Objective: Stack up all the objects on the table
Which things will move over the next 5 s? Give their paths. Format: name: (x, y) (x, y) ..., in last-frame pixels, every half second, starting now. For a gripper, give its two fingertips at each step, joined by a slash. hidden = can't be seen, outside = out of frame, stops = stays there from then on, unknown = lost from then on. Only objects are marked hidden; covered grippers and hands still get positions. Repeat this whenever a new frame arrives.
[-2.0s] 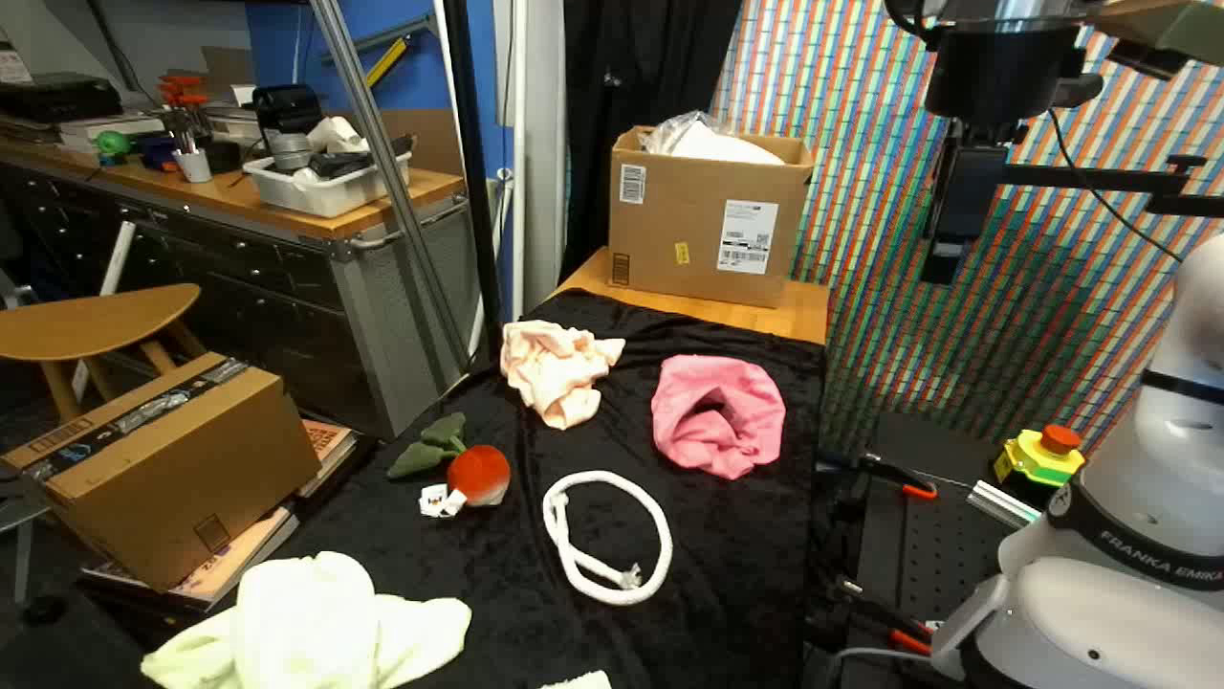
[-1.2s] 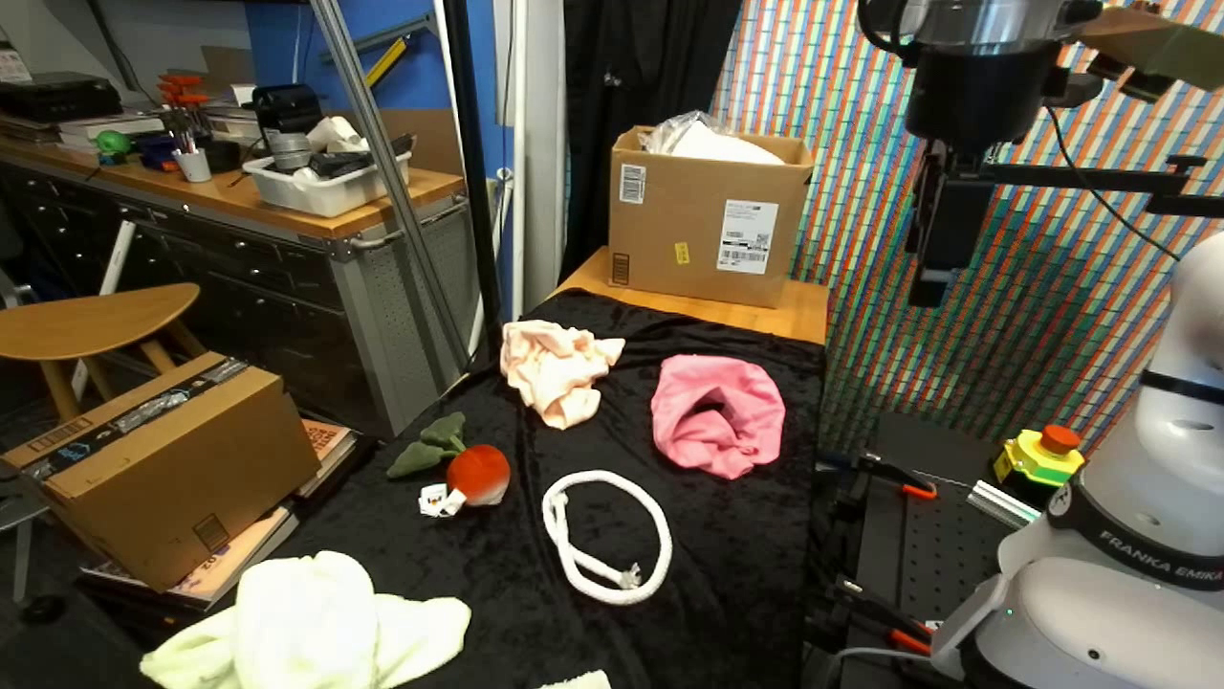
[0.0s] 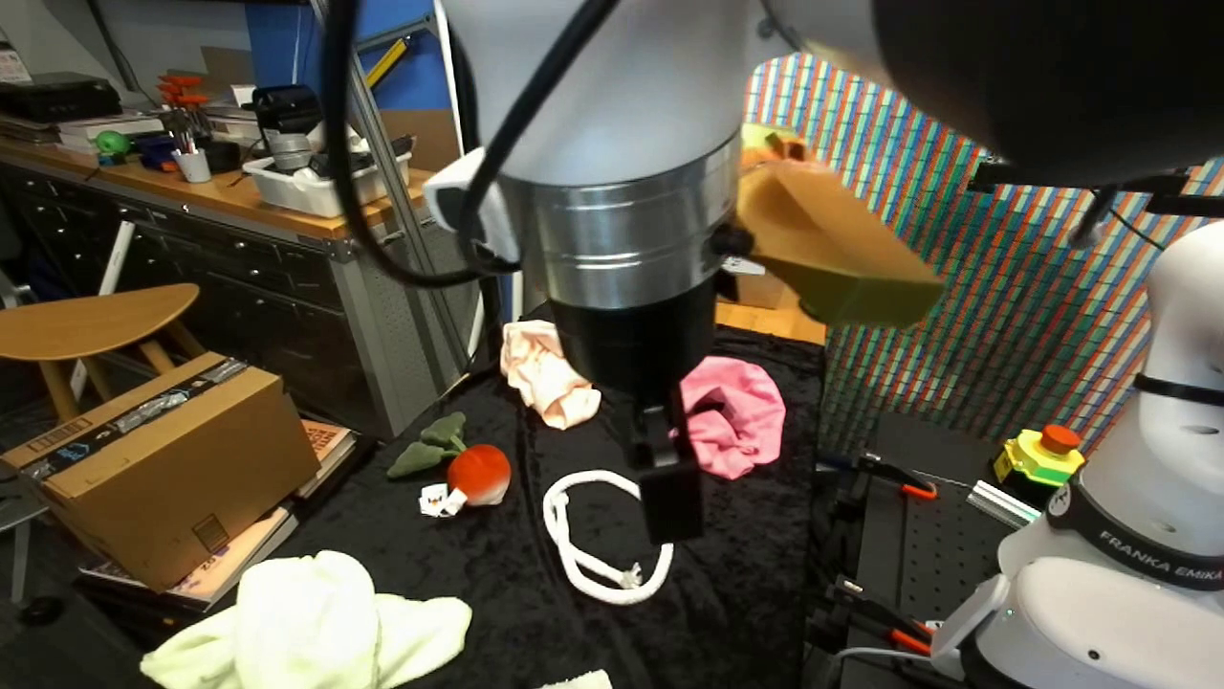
pale green cloth: (310, 633) (310, 633) (310, 633) (310, 633) (310, 633) (310, 633) (310, 633) (308, 636) (303, 642) (304, 638) (361, 563)
gripper: (640, 402)/(667, 512) (485, 430)/(490, 547) (375, 483)/(352, 597) (339, 555)/(297, 671) (342, 598)/outside (343, 598)/outside (353, 600)/outside (349, 609)/(314, 675) (330, 628)/(322, 643) (324, 628)/(319, 637) (368, 544)/(365, 552)

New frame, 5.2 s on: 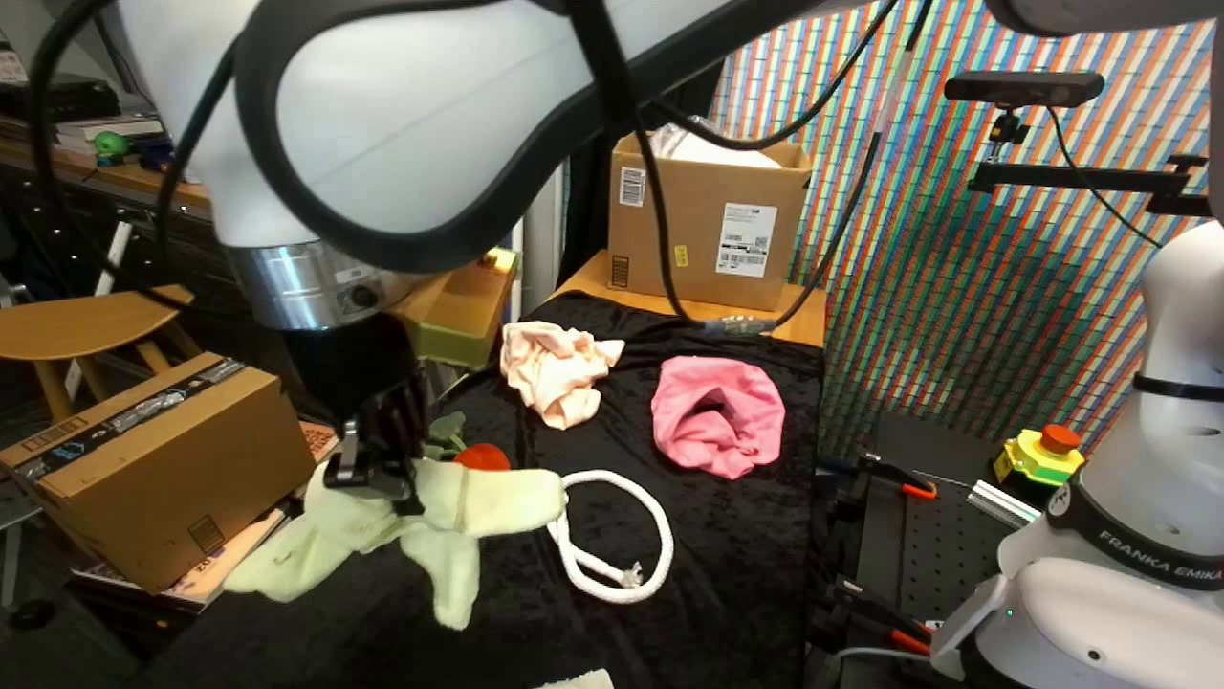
pale green cloth: (394, 521) (535, 450) (618, 478) (620, 500) (622, 522) stops
gripper: (418, 495)/(415, 502) (550, 424)/(548, 429) (621, 403)/(615, 424) (610, 360)/(586, 400) (597, 330)/(566, 362) (570, 316)/(538, 345) (565, 326)/(534, 353) (569, 333)/(540, 358) (569, 343)/(542, 369) (562, 356)/(548, 369) (557, 364)/(554, 367)

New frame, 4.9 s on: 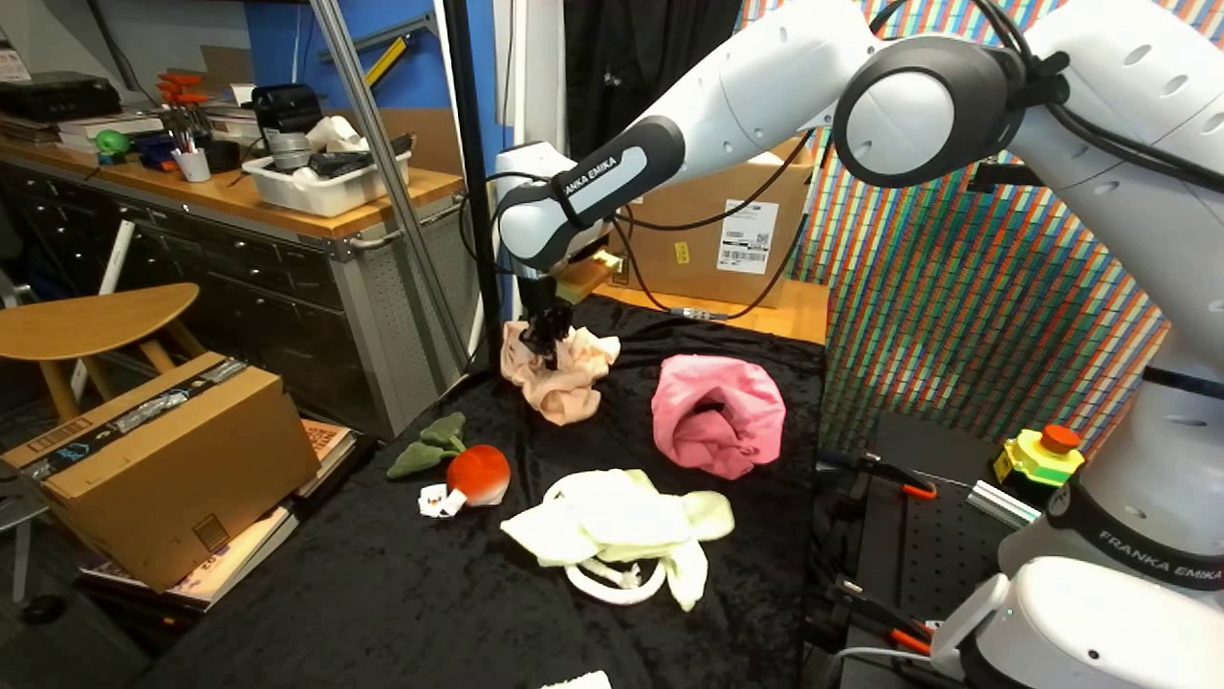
peach cloth: (557, 367) (551, 371) (568, 388) (587, 408) (613, 454) (618, 498) (624, 563) stops
gripper: (558, 364)/(555, 367) (552, 358)/(549, 361) (572, 346)/(570, 349) (615, 357)/(615, 361) (657, 392)/(660, 397) (651, 399)/(656, 410) (643, 365)/(651, 403) (694, 351)/(690, 389) (738, 367)/(729, 402) (744, 377)/(722, 414) (758, 387)/(728, 422)

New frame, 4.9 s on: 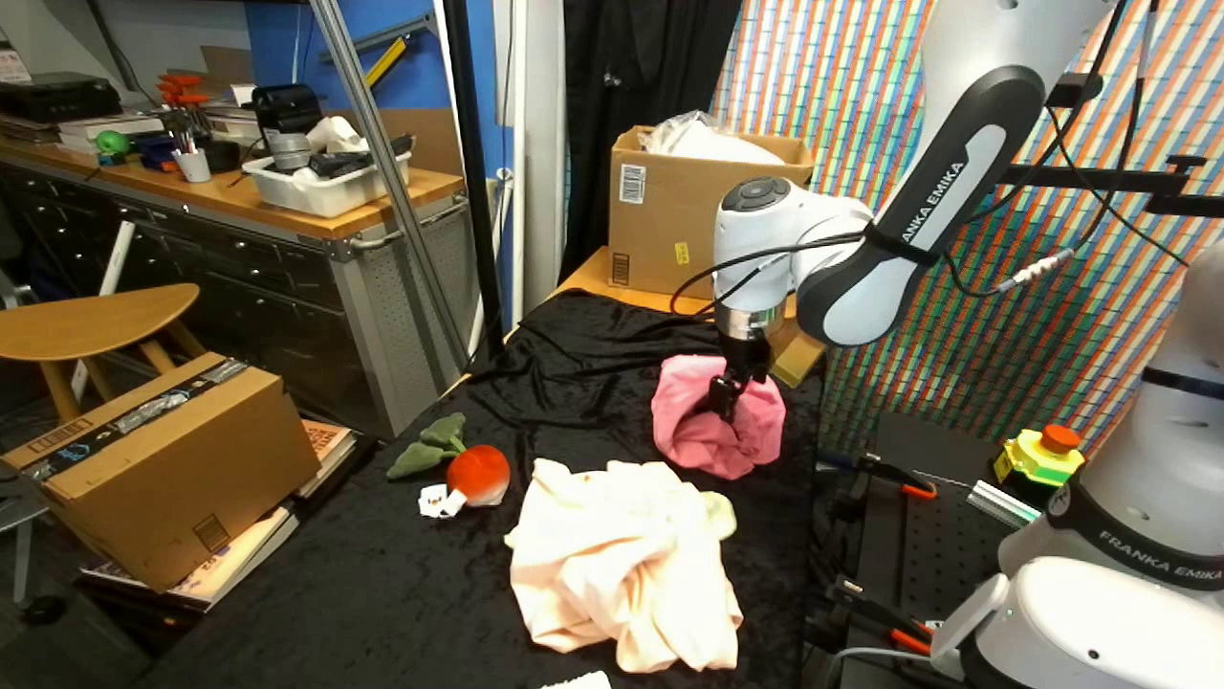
pink cloth: (717, 413) (717, 414) (717, 415) (717, 415) (718, 415) (718, 414) (710, 413) (691, 409) (667, 403) (656, 428) (656, 459)
gripper: (755, 381)/(726, 418) (755, 402)/(723, 436) (741, 397)/(705, 425) (734, 372)/(698, 398) (736, 381)/(698, 405) (728, 396)/(702, 411) (707, 399)/(703, 402) (681, 384)/(678, 386) (659, 369)/(656, 372) (646, 417)/(645, 422) (649, 439)/(647, 463)

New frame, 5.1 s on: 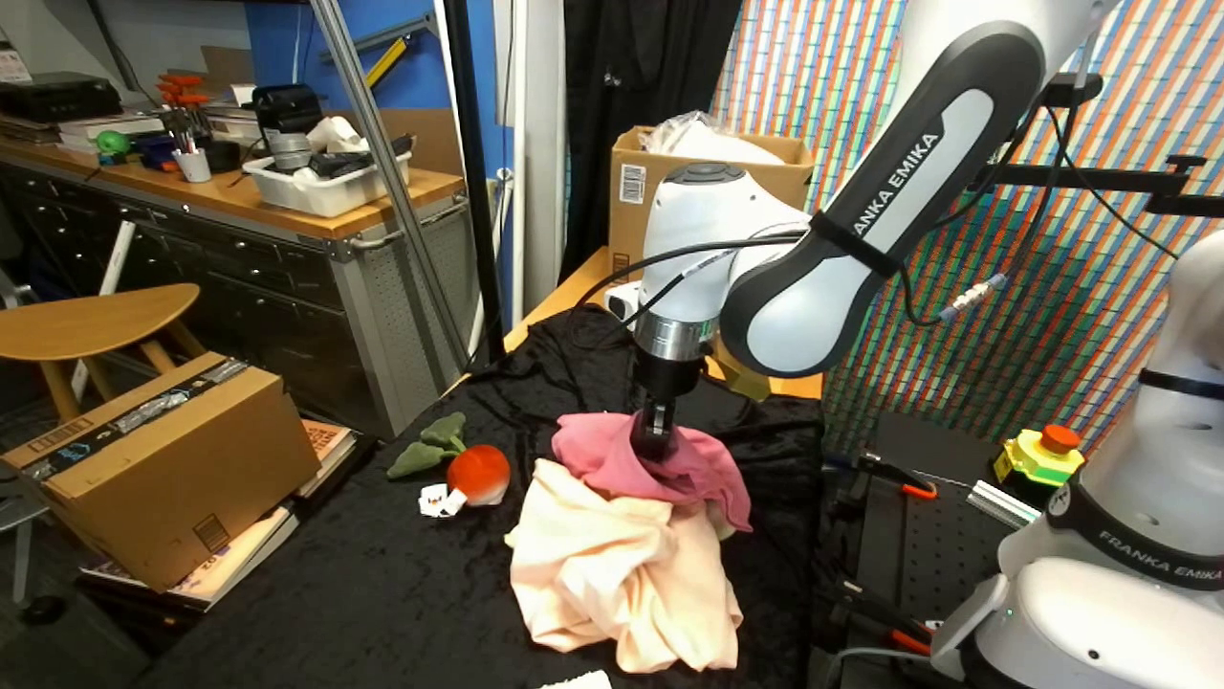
white towel: (579, 683) (579, 683) (579, 683) (579, 683) hidden hidden hidden hidden (587, 685) (587, 642) (586, 582)
gripper: (649, 437)/(647, 465) (620, 411)/(621, 465) (581, 442)/(594, 512) (576, 553)/(609, 647) (565, 640)/outside outside outside outside outside (531, 679)/outside (527, 526)/(527, 531)

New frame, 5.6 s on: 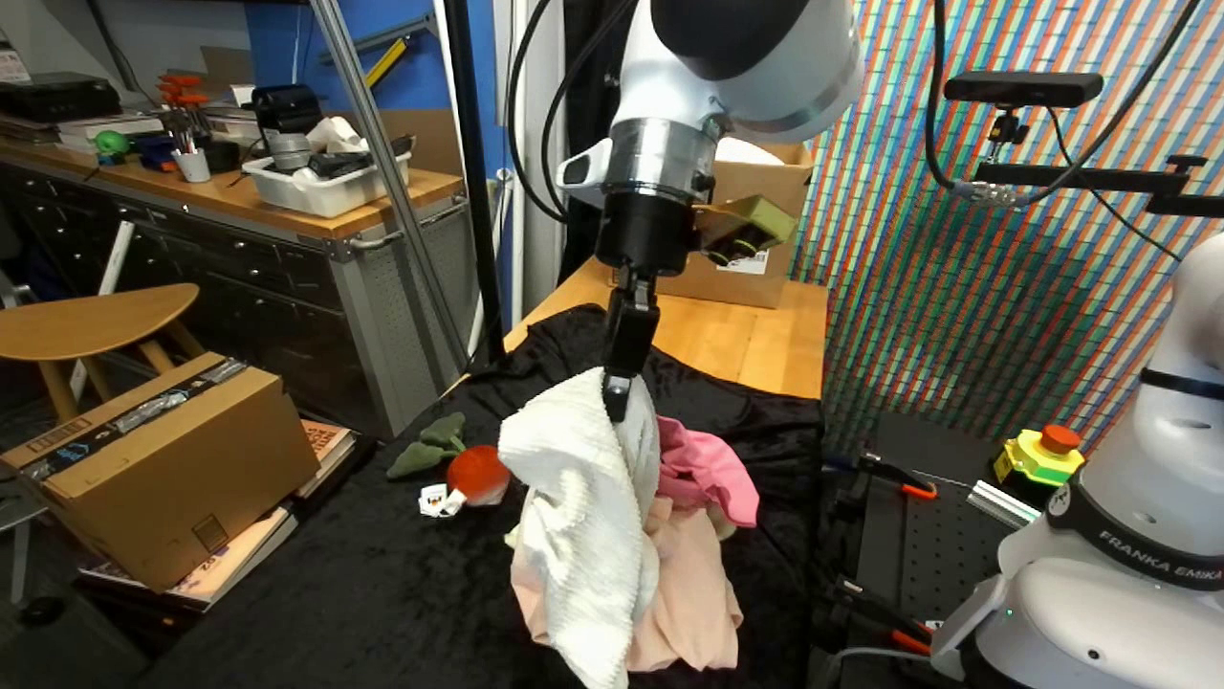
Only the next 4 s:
white towel: (585, 511) (589, 568) stops
gripper: (609, 417)/(610, 419) (626, 396)/(628, 404) (600, 354)/(585, 376) (575, 354)/(553, 392) (533, 332)/(506, 373) (503, 349)/(472, 386) (509, 380)/(480, 418) (504, 402)/(474, 442) (502, 421)/(470, 460)

